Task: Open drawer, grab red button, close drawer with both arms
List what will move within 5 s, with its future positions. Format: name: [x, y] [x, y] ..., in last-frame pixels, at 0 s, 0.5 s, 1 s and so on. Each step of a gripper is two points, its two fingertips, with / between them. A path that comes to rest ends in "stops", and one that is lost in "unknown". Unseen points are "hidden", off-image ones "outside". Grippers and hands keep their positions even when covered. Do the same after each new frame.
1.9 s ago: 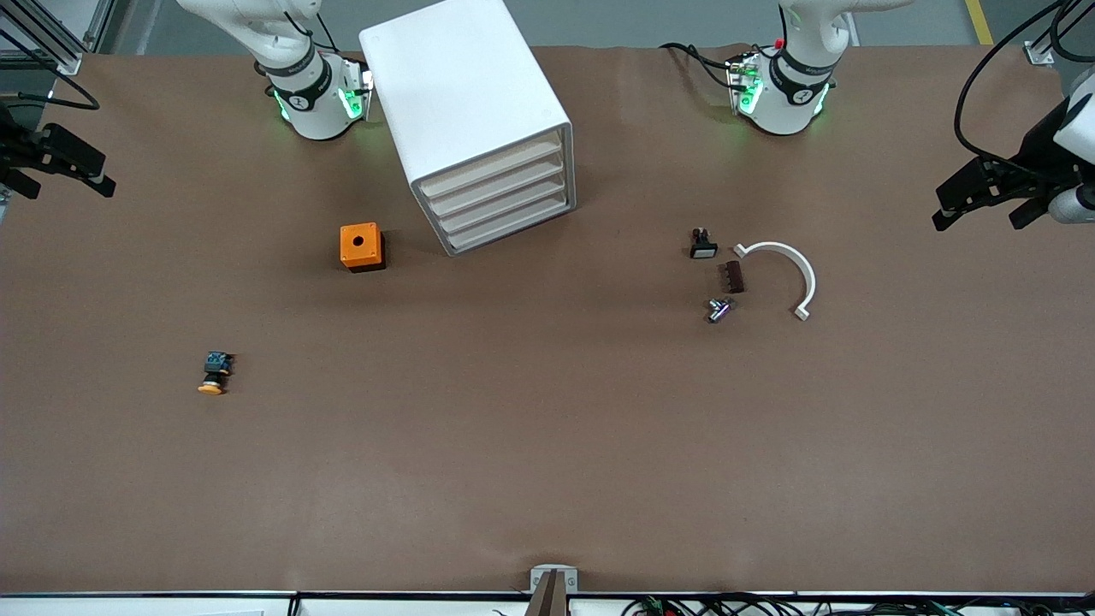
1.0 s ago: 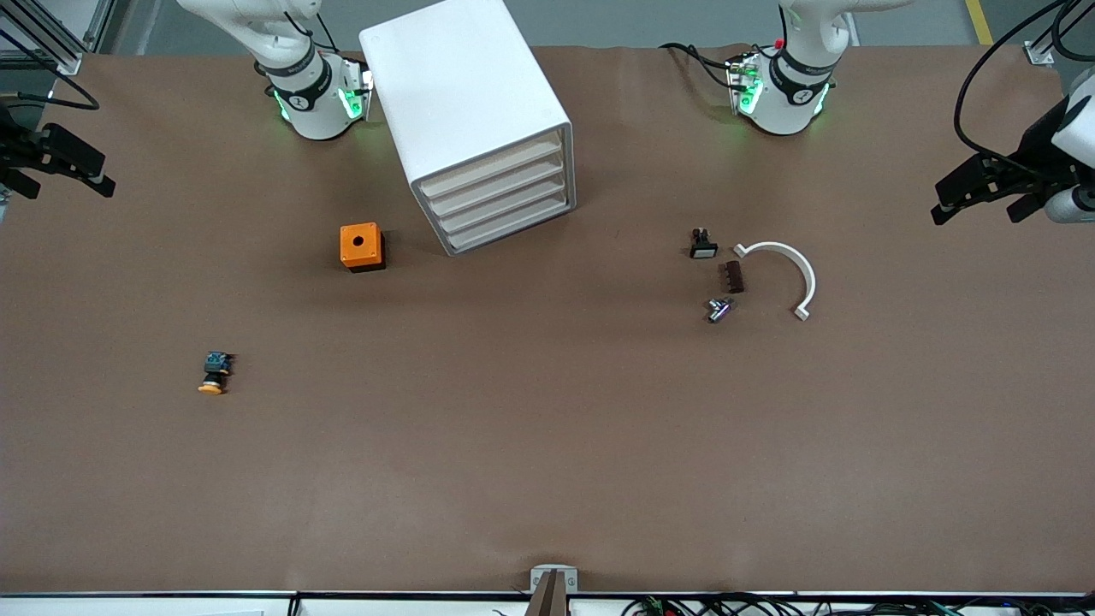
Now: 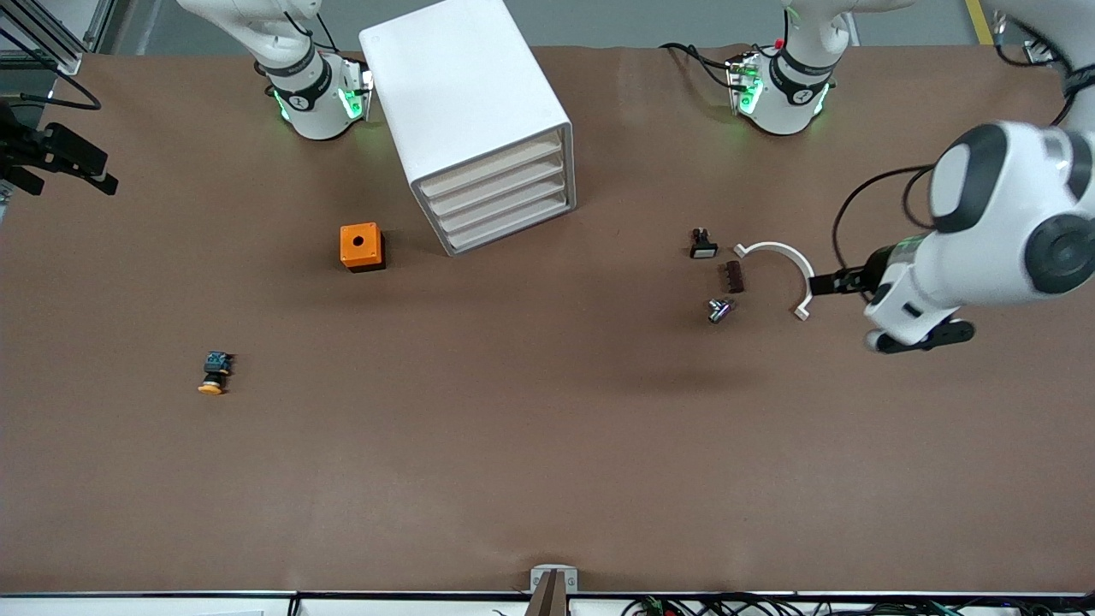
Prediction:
robot's left gripper: [814, 285]/[869, 276] [745, 308]/[793, 287] [677, 305]/[717, 273] [628, 294]/[652, 250] [598, 280]/[608, 234] [584, 262]/[587, 225] [564, 228]/[565, 197] [556, 192]/[556, 173] [547, 171]/[547, 153] [543, 157]/[543, 150] [542, 154]/[542, 151]
robot's right gripper: [44, 189]/[114, 189] [45, 189]/[114, 188] [45, 189]/[114, 188] [45, 189]/[114, 188] [45, 189]/[115, 188] [45, 190]/[115, 188] [45, 190]/[115, 188] [43, 191]/[113, 188] [37, 192]/[108, 190] [38, 203]/[108, 201] [46, 230]/[114, 228]

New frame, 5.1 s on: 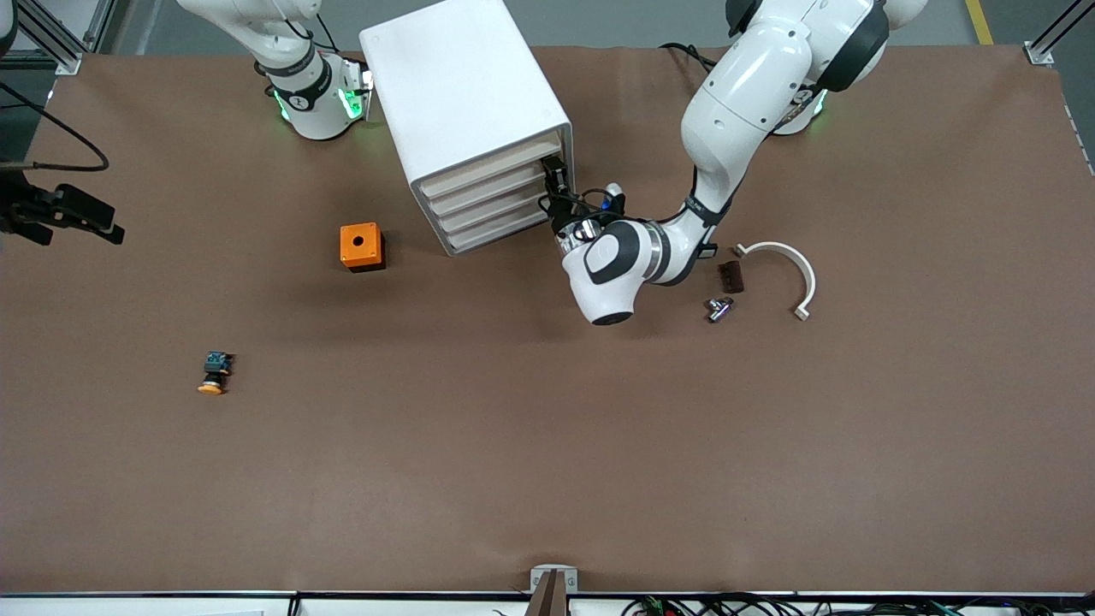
white drawer: [479, 140] [483, 150] [487, 160] [495, 177] [498, 184] [507, 202] [514, 218] [517, 225] stops
red push button with black body: hidden hidden hidden [503, 182] [507, 189] [518, 206] [525, 221] [529, 227] stops
robot's left gripper: [542, 154]/[542, 151] [543, 156]/[542, 153] [551, 186]/[550, 182] [554, 194]/[554, 187] [556, 202]/[556, 198] [568, 223]/[568, 219] [576, 237]/[576, 231] [579, 247]/[579, 232] [586, 281]/[595, 244] [602, 307]/[626, 262] [614, 333]/[649, 294]
robot's right gripper: [53, 238]/[120, 237] [67, 257]/[132, 256] [76, 265]/[138, 265] [114, 252]/[174, 264] [215, 227]/[269, 254] [318, 205]/[366, 239] [427, 189]/[468, 226] [487, 190]/[524, 224] [503, 197]/[540, 228] [515, 205]/[550, 236] [517, 208]/[550, 237]

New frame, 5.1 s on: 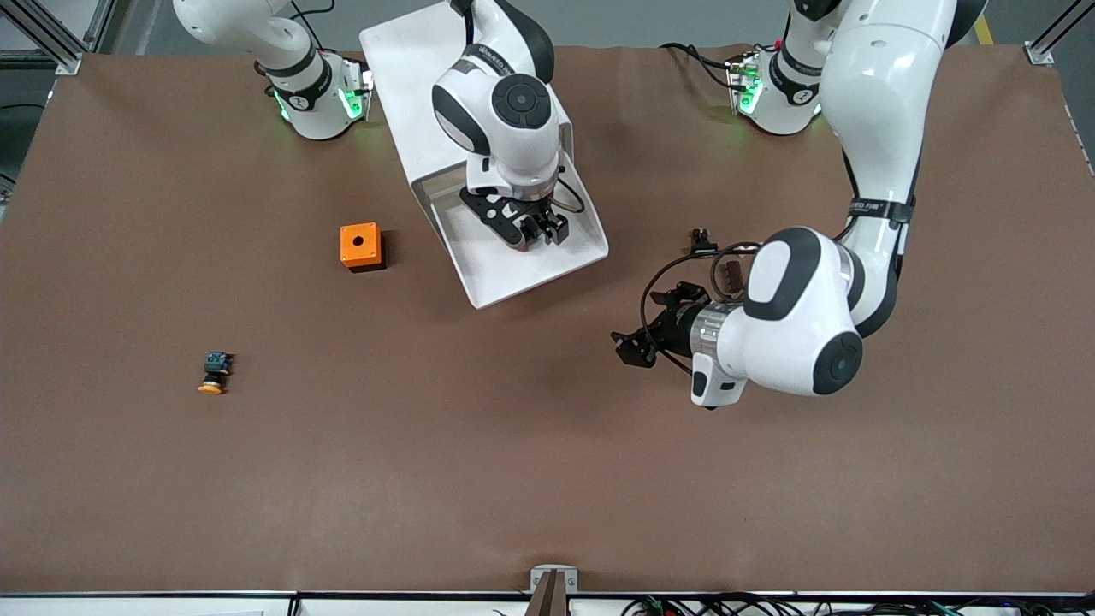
white drawer: [518, 228] [518, 228] [518, 228] [518, 228] [518, 228] [518, 228] [518, 228] [518, 226] [511, 211] [497, 182] [484, 152]
red push button with black body: [530, 229] [530, 228] [532, 230] [453, 277] [349, 332] [288, 357] [266, 361] [252, 364] [251, 370] stops
robot's left gripper: [615, 335]/[650, 298] [606, 351]/[648, 320] [605, 359]/[650, 332] [596, 354]/[642, 329] [578, 338]/[625, 316] [577, 336]/[623, 315] [550, 314]/[596, 297] [541, 307]/[587, 292] [516, 282]/[562, 271] [489, 249]/[536, 242] [470, 223]/[516, 217]
robot's right gripper: [517, 208]/[550, 237] [531, 215]/[546, 228] [529, 223]/[545, 237] [454, 265]/[474, 277] [340, 314]/[362, 322] [272, 346]/[293, 349] [261, 347]/[281, 348] [242, 353]/[261, 354] [246, 361]/[266, 362] stops

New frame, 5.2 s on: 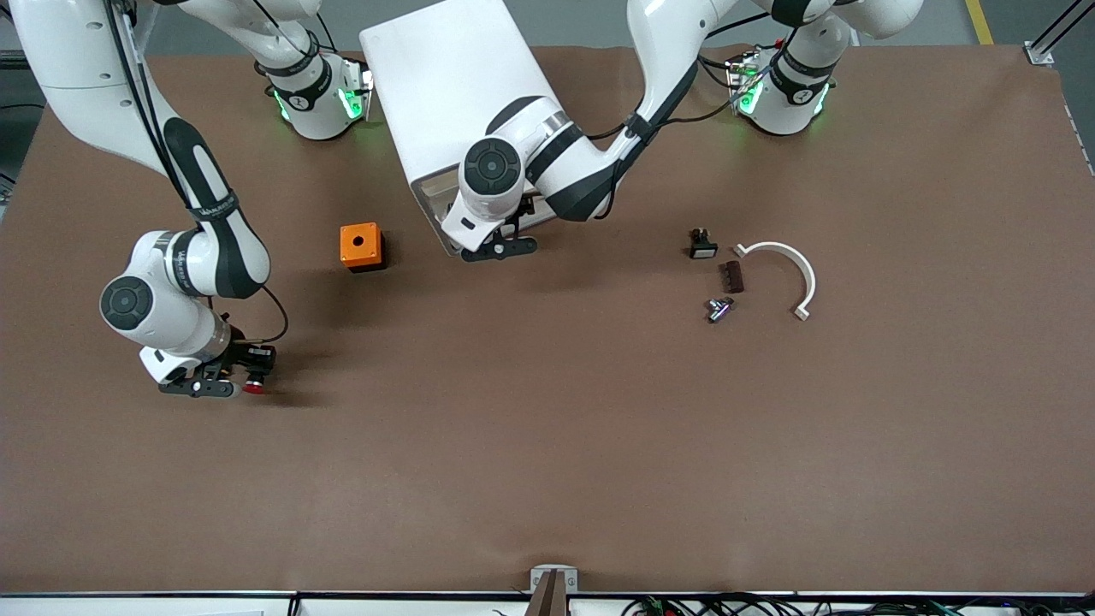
robot's left gripper: [466, 219]/[512, 213] [466, 217]/[511, 210] [463, 212]/[508, 204] [471, 231]/[517, 221] [537, 305]/[585, 286] [621, 332]/[667, 304] [681, 329]/[732, 304] [801, 308]/[864, 297] [872, 292]/[934, 281] [887, 302]/[945, 289] [908, 286]/[966, 275]
robot's right gripper: [249, 363]/[268, 364] [250, 361]/[271, 362] [233, 363]/[277, 366] [198, 354]/[247, 356] [152, 332]/[206, 334] [92, 285]/[155, 287] [49, 272]/[119, 274] [20, 249]/[96, 252] [11, 214]/[89, 214] [24, 193]/[100, 191] [38, 174]/[111, 172]

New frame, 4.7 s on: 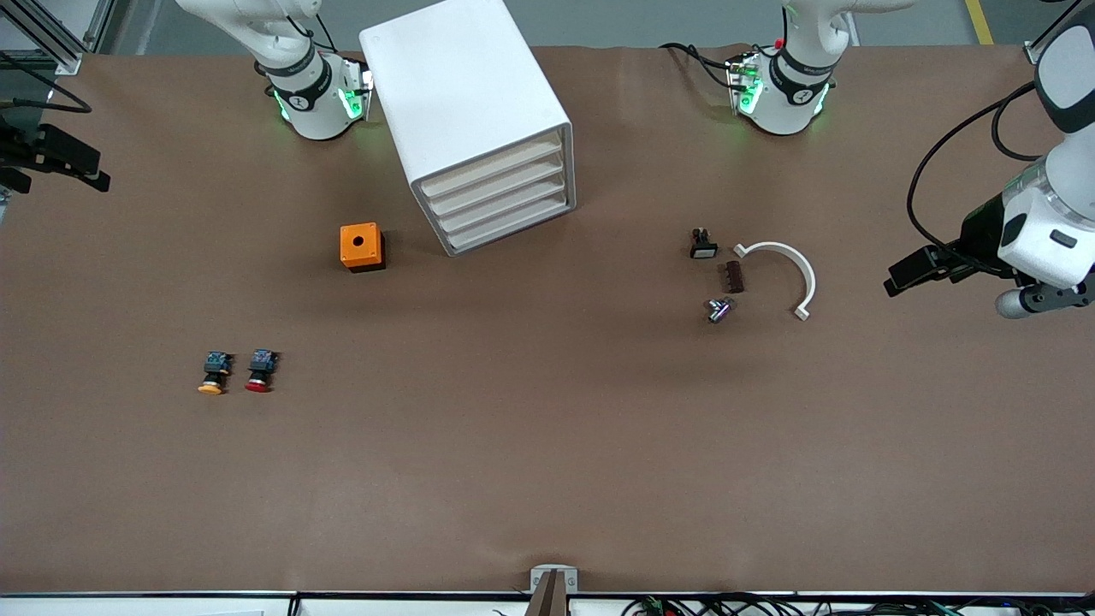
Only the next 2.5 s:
robot's left gripper: [890, 291]/[947, 279] [927, 278]/[987, 267] [938, 255]/[1000, 246] [935, 239]/[1000, 230] [923, 237]/[989, 230] [920, 237]/[987, 232]

